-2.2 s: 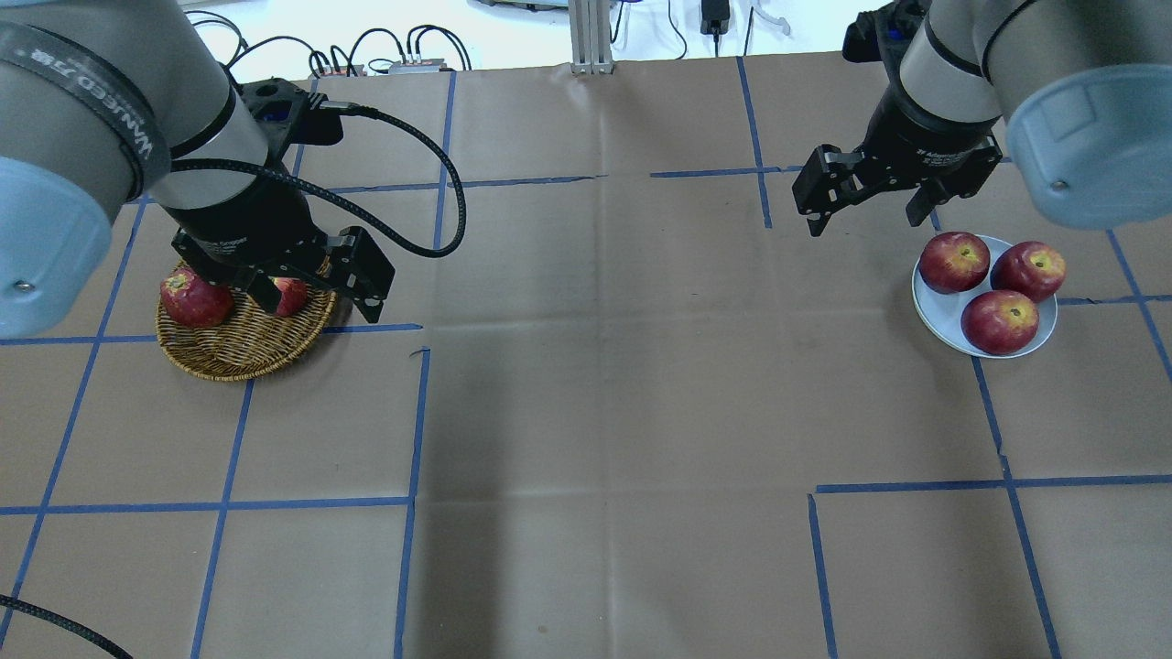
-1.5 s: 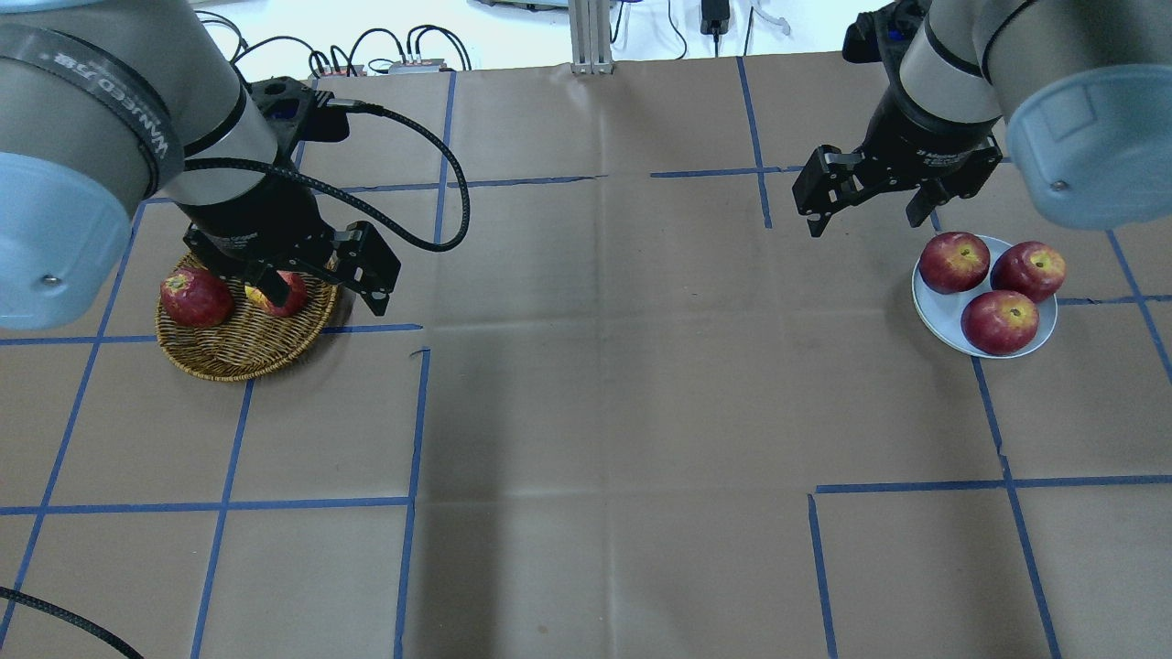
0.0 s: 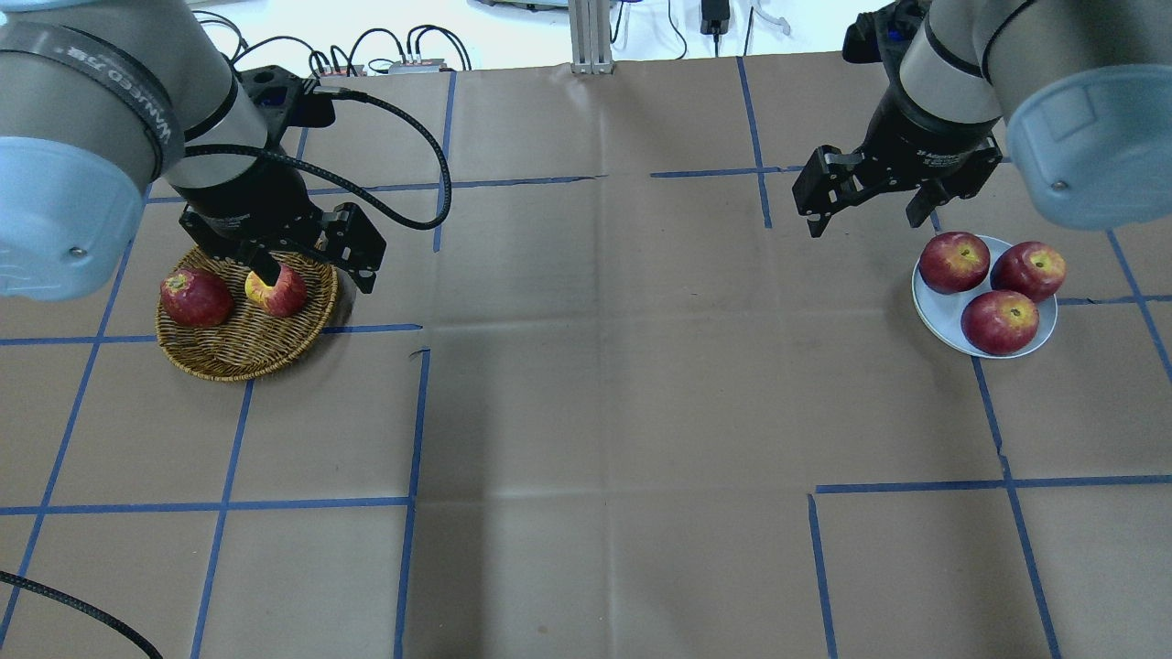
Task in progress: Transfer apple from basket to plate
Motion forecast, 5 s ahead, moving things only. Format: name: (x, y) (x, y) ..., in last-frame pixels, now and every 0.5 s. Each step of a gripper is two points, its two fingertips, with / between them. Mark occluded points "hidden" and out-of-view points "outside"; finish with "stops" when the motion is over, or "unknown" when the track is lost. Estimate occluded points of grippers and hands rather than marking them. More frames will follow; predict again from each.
red and yellow apple: (276, 287) (276, 287) (276, 287) (276, 287) (276, 287) (276, 286) (307, 259) (455, 281) (515, 291) (576, 300) (599, 304)
robot's left gripper: (281, 278)/(367, 285) (241, 271)/(317, 281) (240, 275)/(303, 287) (244, 277)/(301, 293) (245, 284)/(300, 299) (260, 291)/(293, 300) (282, 260)/(319, 267) (447, 290)/(484, 292) (547, 309)/(583, 311) (579, 314)/(616, 317) (560, 299)/(624, 304)

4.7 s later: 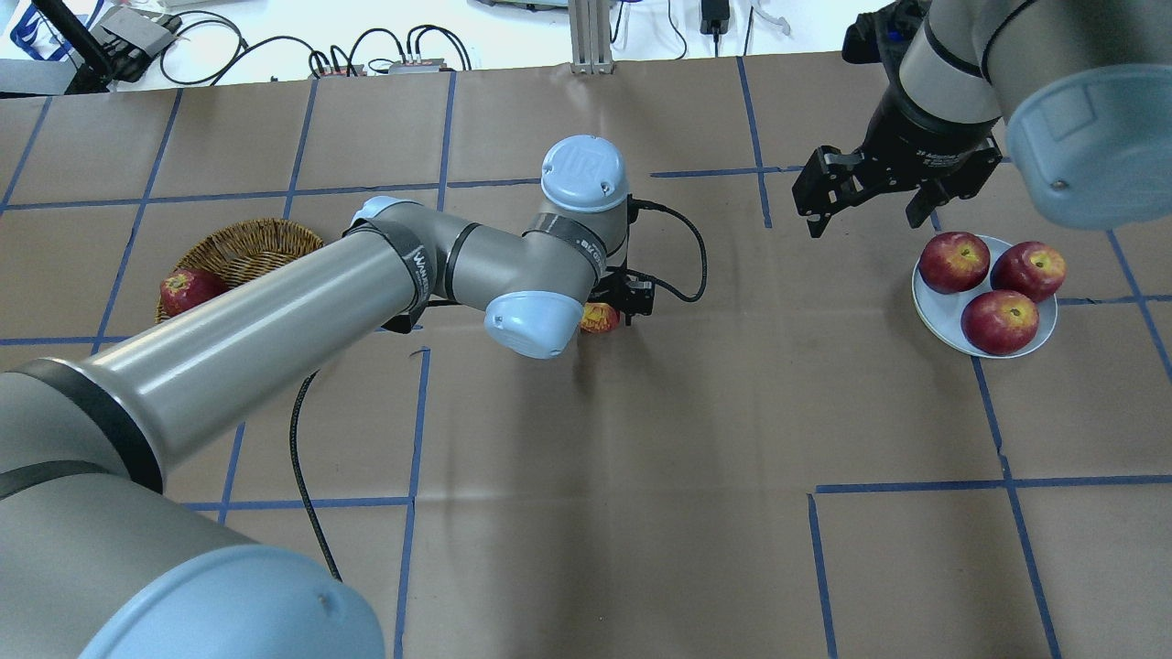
red and yellow apple: (599, 304) (599, 304) (599, 304) (599, 304) (599, 304) (599, 304) (599, 304) (599, 304) (614, 294) (671, 256) (736, 222)
robot's left gripper: (575, 313)/(620, 317) (539, 286)/(606, 292) (413, 261)/(495, 270) (340, 281)/(435, 291) (327, 310)/(420, 317) (313, 317)/(406, 320) (302, 312)/(395, 314) stops
robot's right gripper: (816, 228)/(907, 220) (817, 228)/(907, 220) (816, 227)/(907, 219) (805, 218)/(898, 211) (733, 218)/(822, 212) (614, 245)/(692, 243) (566, 281)/(633, 279) (567, 304)/(630, 300) (578, 313)/(629, 310) (591, 280)/(631, 279) (709, 231)/(755, 228)

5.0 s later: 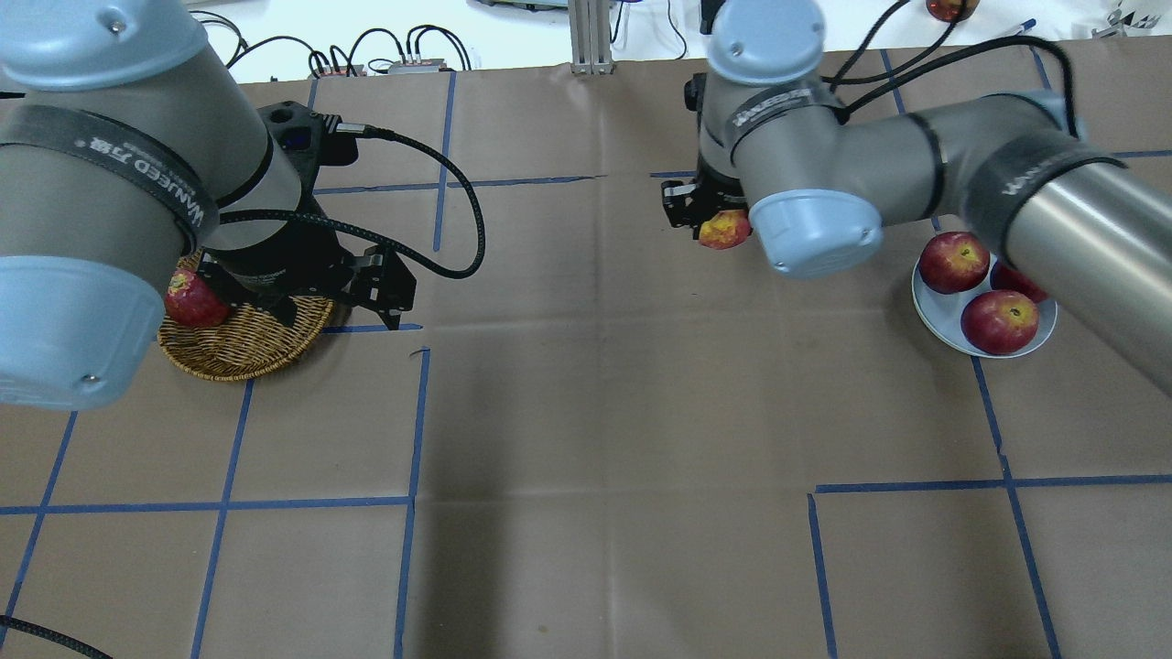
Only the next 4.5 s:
red and yellow apple: (723, 221) (901, 225) (990, 231) (1028, 242) (1027, 253) (1022, 259) stops
robot's right gripper: (698, 232)/(744, 229) (867, 237)/(916, 228) (987, 243)/(1033, 231) (1006, 262)/(1048, 250) (1003, 267)/(1043, 256) (998, 271)/(1047, 256) (1005, 255)/(1072, 235) (999, 211)/(1079, 194) (900, 215)/(994, 209) (820, 232)/(914, 226)

